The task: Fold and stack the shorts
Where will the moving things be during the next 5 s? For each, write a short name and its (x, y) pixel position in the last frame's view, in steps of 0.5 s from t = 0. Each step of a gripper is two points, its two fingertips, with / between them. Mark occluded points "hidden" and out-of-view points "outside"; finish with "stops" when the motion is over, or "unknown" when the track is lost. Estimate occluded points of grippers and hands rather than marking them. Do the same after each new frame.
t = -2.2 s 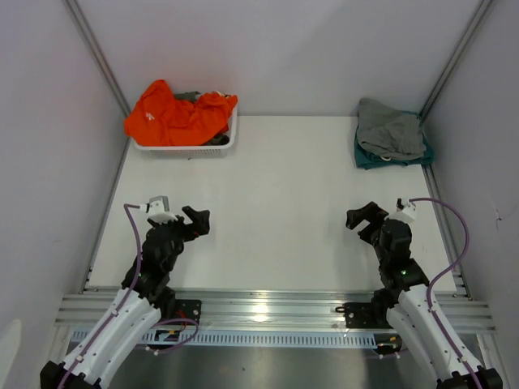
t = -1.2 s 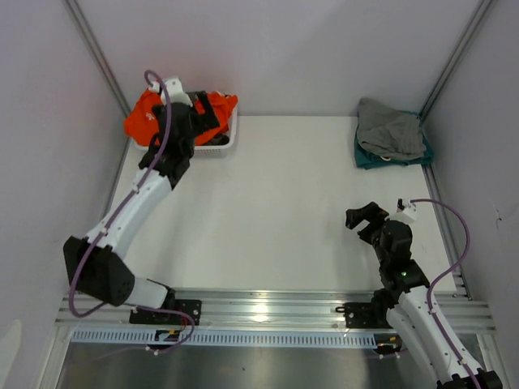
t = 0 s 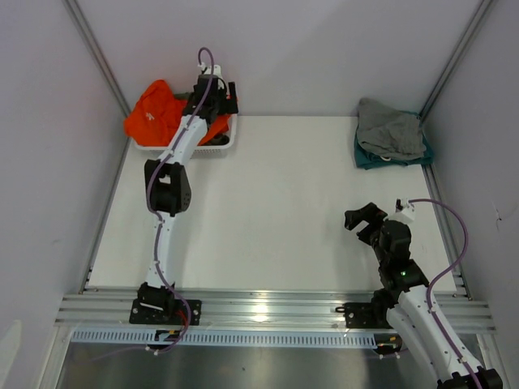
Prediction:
orange shorts: (176, 119) (186, 105) (198, 89) (208, 92) (215, 153) (222, 214) (226, 250) (225, 251) (226, 248) (246, 237) (286, 225)
robot's left gripper: (212, 108)/(234, 106) (220, 105)/(220, 105) (195, 41)/(195, 41) (179, 15)/(179, 15) (232, 146)/(232, 146) (240, 208)/(240, 208) (241, 208)/(241, 208) (242, 210)/(242, 210) (242, 207)/(242, 207) (231, 188)/(247, 190) (213, 185)/(233, 190)
robot's right gripper: (347, 212)/(367, 225) (347, 212)/(367, 225) (347, 213)/(367, 225) (339, 212)/(359, 221) (326, 203)/(343, 202) (298, 222)/(310, 217) (267, 245)/(279, 231) (260, 236)/(266, 228) (259, 235)/(259, 235) (296, 184)/(296, 184) (338, 155)/(338, 155)

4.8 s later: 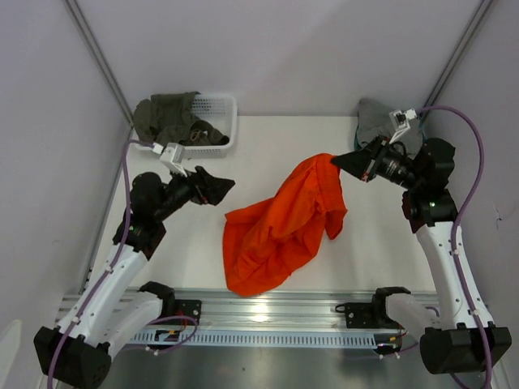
orange shorts: (283, 226) (293, 223) (295, 229) (298, 229) (297, 228) (273, 201) (249, 174) (234, 164) (241, 188) (264, 204) (274, 208)
robot's left gripper: (214, 177)/(233, 181) (220, 213)/(242, 216) (224, 208)/(241, 204) (247, 211)/(255, 206) (252, 197)/(259, 193) (258, 188)/(258, 188) (176, 117)/(176, 117) (145, 114)/(145, 114) (156, 137)/(156, 137) (191, 168)/(191, 168) (190, 179)/(203, 166)
robot's right gripper: (332, 158)/(332, 158) (344, 153)/(344, 153) (352, 177)/(352, 177) (350, 183)/(350, 183) (349, 184)/(349, 184) (348, 184)/(348, 184) (354, 156)/(354, 156) (338, 169)/(338, 169) (333, 196)/(333, 196) (356, 187)/(356, 187) (359, 183)/(359, 183)

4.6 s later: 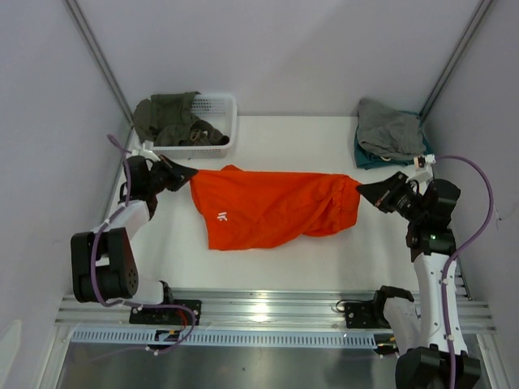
orange shorts: (271, 207) (275, 208) (276, 209) (276, 209) (275, 209) (275, 209) (275, 208) (273, 188) (286, 176) (331, 183) (352, 195)
robot's left gripper: (196, 171)/(196, 170) (194, 185)/(207, 172) (200, 219)/(216, 210) (204, 236)/(217, 228) (213, 235)/(219, 231) (215, 232)/(217, 231) (215, 226)/(215, 226) (202, 196)/(202, 196) (148, 130)/(148, 130) (135, 106)/(135, 106) (198, 182)/(204, 178)
robot's right gripper: (358, 187)/(358, 187) (359, 183)/(359, 183) (358, 181)/(358, 181) (356, 183)/(356, 183) (354, 183)/(354, 183) (352, 183)/(352, 183) (353, 183)/(353, 183) (355, 182)/(355, 182) (371, 140)/(371, 140) (380, 125)/(380, 125) (372, 146)/(372, 146)

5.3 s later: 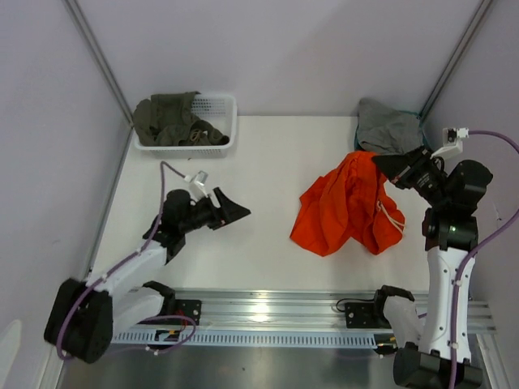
orange shorts: (349, 206) (348, 214) (347, 216) (349, 216) (350, 215) (351, 215) (352, 215) (352, 215) (350, 213) (333, 203) (297, 181)
robot's left gripper: (238, 216)/(249, 211) (279, 208)/(290, 206) (304, 205)/(315, 206) (305, 213)/(316, 213) (304, 213)/(316, 212) (310, 219)/(317, 218) (315, 220)/(319, 220) (316, 220)/(323, 218) (313, 212)/(313, 212) (276, 179)/(276, 179) (200, 143)/(200, 143)
robot's right gripper: (375, 157)/(375, 157) (375, 182)/(375, 182) (376, 183)/(376, 183) (385, 185)/(385, 185) (388, 183)/(388, 183) (389, 182)/(389, 182) (389, 182)/(389, 182) (388, 181)/(388, 181) (388, 181)/(388, 181) (362, 172)/(362, 172) (353, 143)/(353, 143)

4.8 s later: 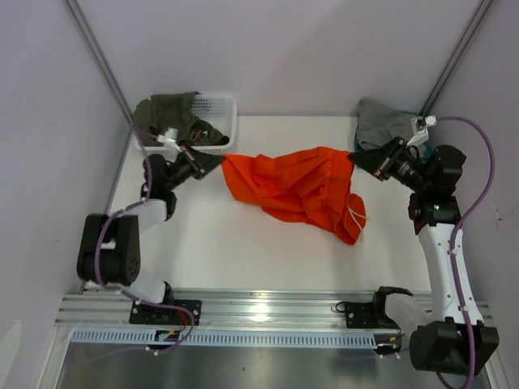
orange shorts: (304, 187) (286, 170) (278, 161) (277, 181) (269, 210) (270, 217) (278, 229) (288, 221) (287, 213) (287, 208) (288, 203)
robot's left gripper: (225, 157)/(225, 157) (176, 135)/(176, 135) (156, 124)/(156, 124) (127, 123)/(127, 123) (116, 139)/(116, 139) (102, 175)/(102, 175) (111, 161)/(111, 161) (175, 164)/(175, 164) (197, 173)/(197, 173) (198, 160)/(198, 160) (185, 163)/(198, 147)
robot's right gripper: (349, 154)/(349, 154) (355, 131)/(355, 131) (374, 119)/(374, 119) (390, 134)/(390, 134) (391, 138)/(391, 138) (396, 168)/(396, 168) (397, 152)/(397, 152) (352, 151)/(352, 151) (330, 155)/(330, 155) (323, 126)/(323, 126) (319, 107)/(328, 119)

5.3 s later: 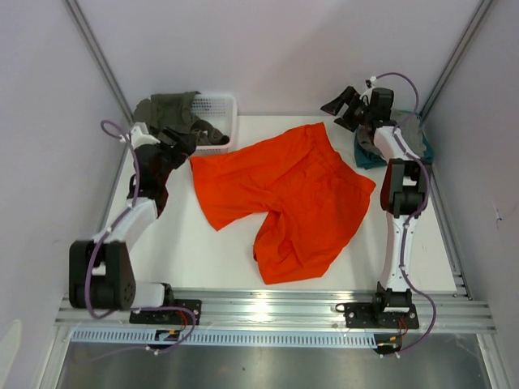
orange shorts: (288, 200) (288, 200) (288, 200) (288, 200) (285, 198) (285, 197) (285, 197) (285, 197) (285, 197) (284, 196) (282, 191)
robot's left gripper: (180, 151)/(196, 136) (223, 211)/(242, 205) (235, 237)/(254, 232) (241, 243)/(259, 239) (250, 240)/(268, 238) (248, 240)/(264, 236) (250, 252)/(266, 245) (257, 254)/(271, 246) (263, 251)/(275, 244) (268, 242)/(270, 241) (251, 233)/(251, 233)
robot's right gripper: (321, 110)/(333, 121) (339, 162)/(356, 171) (375, 183)/(388, 195) (367, 191)/(377, 200) (365, 191)/(366, 191) (364, 190)/(364, 190) (364, 190)/(364, 190) (364, 190)/(364, 190) (364, 190)/(364, 190) (364, 190)/(364, 190) (367, 186)/(367, 186)

